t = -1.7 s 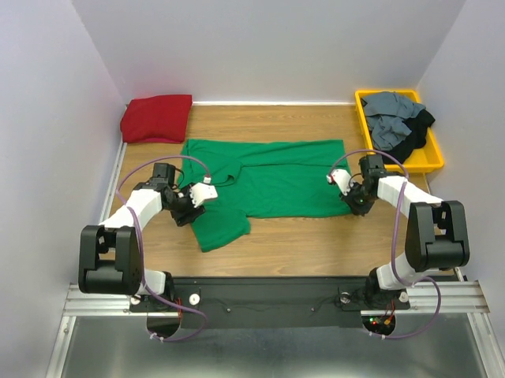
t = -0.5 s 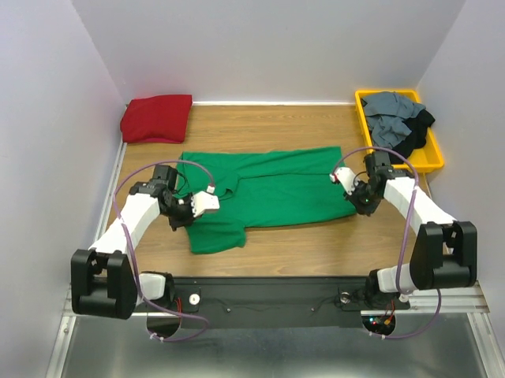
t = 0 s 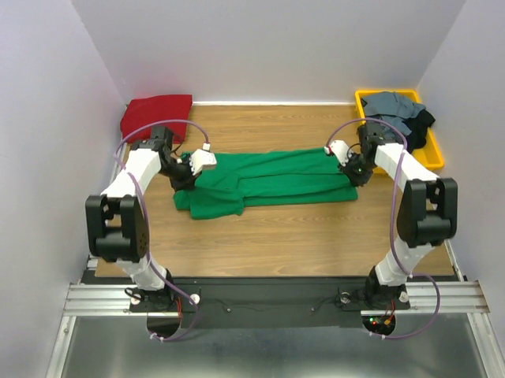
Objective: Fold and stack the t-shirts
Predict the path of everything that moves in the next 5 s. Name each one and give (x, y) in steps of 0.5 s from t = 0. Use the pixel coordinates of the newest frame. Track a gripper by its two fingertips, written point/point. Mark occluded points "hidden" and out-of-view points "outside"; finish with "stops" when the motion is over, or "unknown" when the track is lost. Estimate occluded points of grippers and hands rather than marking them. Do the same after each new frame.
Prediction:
robot's left gripper: (194, 188)/(194, 188) (195, 182)/(196, 184) (185, 175)/(191, 183) (187, 202)/(194, 207) (190, 208)/(196, 213) (194, 211)/(196, 212) (195, 203)/(195, 203) (192, 166)/(192, 166) (195, 160)/(195, 160) (195, 158)/(197, 158) (189, 155)/(192, 156)
robot's right gripper: (354, 185)/(354, 185) (347, 181)/(348, 179) (342, 172)/(348, 166) (288, 189)/(294, 186) (249, 207)/(256, 205) (239, 207)/(244, 205) (235, 197)/(235, 197) (231, 177)/(231, 177) (232, 171)/(237, 171) (237, 166)/(243, 166) (265, 161)/(266, 161)

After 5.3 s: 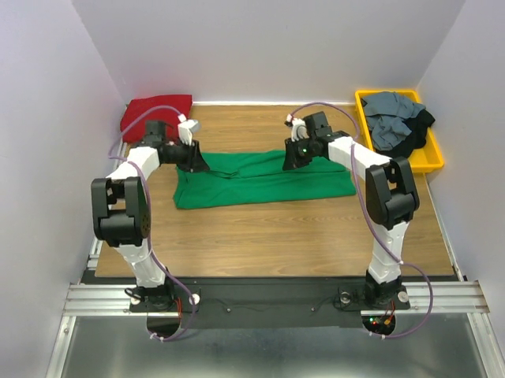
robot's left gripper: (207, 167)/(209, 168) (223, 177)/(226, 178) (224, 151)/(228, 152) (212, 159)/(217, 161) (201, 178)/(206, 179) (201, 182)/(206, 183) (201, 182)/(206, 183) (201, 182)/(206, 183) (200, 179)/(205, 180) (192, 137)/(199, 139) (201, 147)/(207, 149)
robot's right gripper: (283, 169)/(284, 168) (300, 176)/(301, 176) (300, 178)/(301, 177) (288, 159)/(292, 158) (240, 167)/(245, 163) (238, 169)/(240, 167) (241, 166)/(241, 166) (244, 155)/(244, 155) (247, 167)/(251, 164) (246, 159)/(254, 153) (246, 182)/(250, 180)

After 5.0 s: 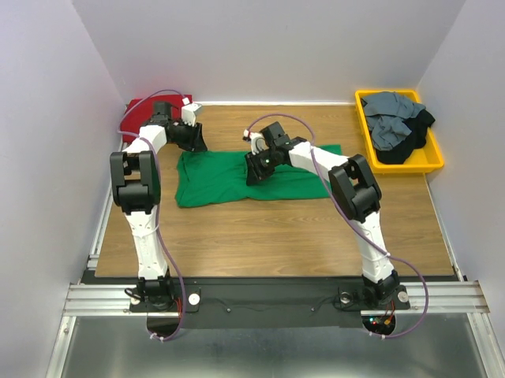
green t-shirt: (264, 175) (264, 176) (264, 176) (264, 176) (264, 176) (264, 176) (264, 183) (271, 198) (271, 198) (268, 189) (267, 185)
robot's left gripper: (201, 147)/(207, 149) (205, 150)/(210, 152) (209, 152)/(209, 152) (211, 163)/(211, 163) (214, 178)/(217, 182) (216, 175)/(220, 177) (214, 158)/(217, 160) (218, 143)/(222, 145) (213, 176)/(215, 176) (221, 141)/(222, 141) (223, 134)/(224, 134)
robot's right gripper: (247, 184)/(250, 182) (246, 186)/(249, 185) (246, 186)/(250, 184) (250, 175)/(258, 172) (278, 153)/(287, 150) (300, 161)/(306, 158) (310, 190)/(314, 188) (305, 187)/(309, 185) (308, 202)/(311, 200) (298, 206)/(305, 202) (294, 204)/(298, 202)

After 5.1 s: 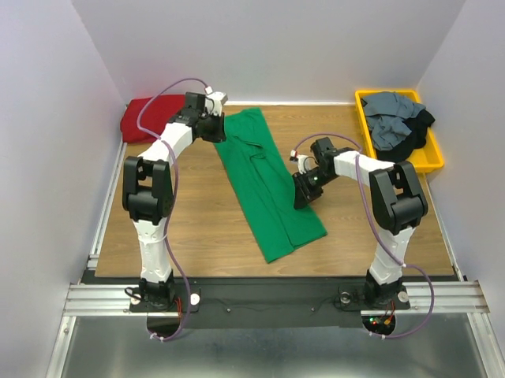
green t-shirt: (267, 185) (263, 191) (256, 168) (256, 168) (256, 168) (256, 168) (256, 168) (256, 168) (256, 168) (255, 170) (255, 178)
robot's left gripper: (225, 139)/(226, 139) (234, 157)/(235, 157) (235, 135)/(238, 135) (224, 137)/(235, 143) (214, 160)/(221, 169) (218, 215)/(220, 235) (220, 185)/(227, 212) (222, 224)/(220, 241) (230, 229)/(226, 243) (230, 233)/(230, 233) (236, 244)/(236, 244)
robot's right gripper: (294, 208)/(297, 207) (282, 217)/(288, 215) (277, 190)/(284, 186) (282, 194)/(287, 191) (281, 221)/(284, 219) (287, 220)/(292, 203) (294, 235)/(290, 207) (293, 241)/(288, 225) (287, 236)/(285, 228) (286, 230)/(286, 230) (284, 240)/(284, 240)

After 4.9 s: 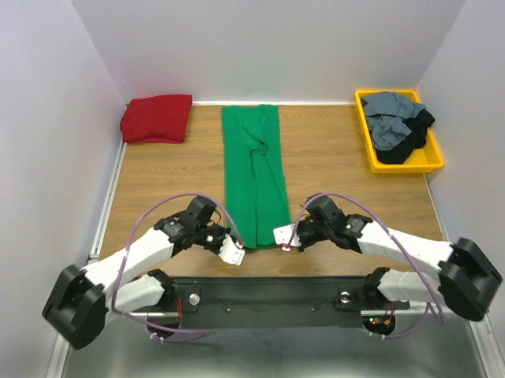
green t-shirt: (255, 178) (255, 176) (255, 173) (253, 166) (252, 160) (249, 155) stops
robot's left gripper: (234, 241)/(234, 241) (234, 240)/(234, 240) (230, 210)/(230, 210) (228, 183)/(228, 183) (226, 166)/(226, 166) (225, 156)/(225, 156) (210, 127)/(217, 141) (223, 146)/(227, 151) (232, 156)/(235, 158) (232, 143)/(236, 144) (222, 141)/(230, 140)
robot's right gripper: (286, 236)/(286, 236) (288, 236)/(288, 236) (285, 203)/(285, 203) (280, 180)/(280, 180) (278, 165)/(278, 165) (274, 155)/(274, 155) (276, 140)/(283, 125) (275, 141)/(275, 141) (270, 163)/(270, 163) (267, 152)/(268, 152) (269, 138)/(277, 134)

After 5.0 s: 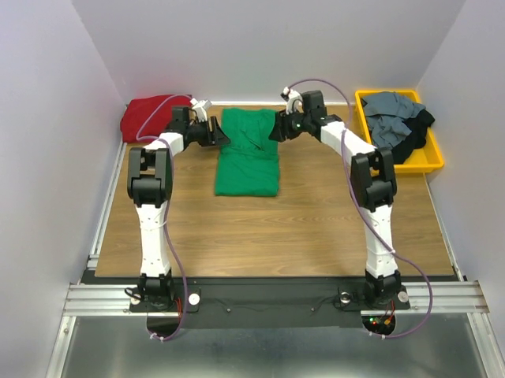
green t-shirt: (249, 153) (249, 153) (249, 153) (249, 153) (250, 155) (253, 165) (262, 206) (264, 206) (263, 208) (263, 225) (262, 223)
robot's left gripper: (222, 141)/(230, 140) (208, 137)/(218, 146) (215, 180)/(218, 195) (226, 185)/(224, 201) (228, 190)/(228, 194) (235, 200)/(235, 200) (239, 240)/(239, 240) (239, 185)/(239, 185) (236, 197)/(236, 197) (233, 206)/(233, 206) (227, 187)/(230, 193)
robot's right gripper: (269, 138)/(277, 134) (263, 167)/(267, 164) (268, 190)/(274, 185) (279, 202)/(280, 189) (277, 191)/(277, 191) (284, 196)/(284, 196) (296, 229)/(296, 229) (293, 194)/(293, 194) (286, 202)/(286, 202) (285, 200)/(285, 200) (284, 188)/(290, 178)

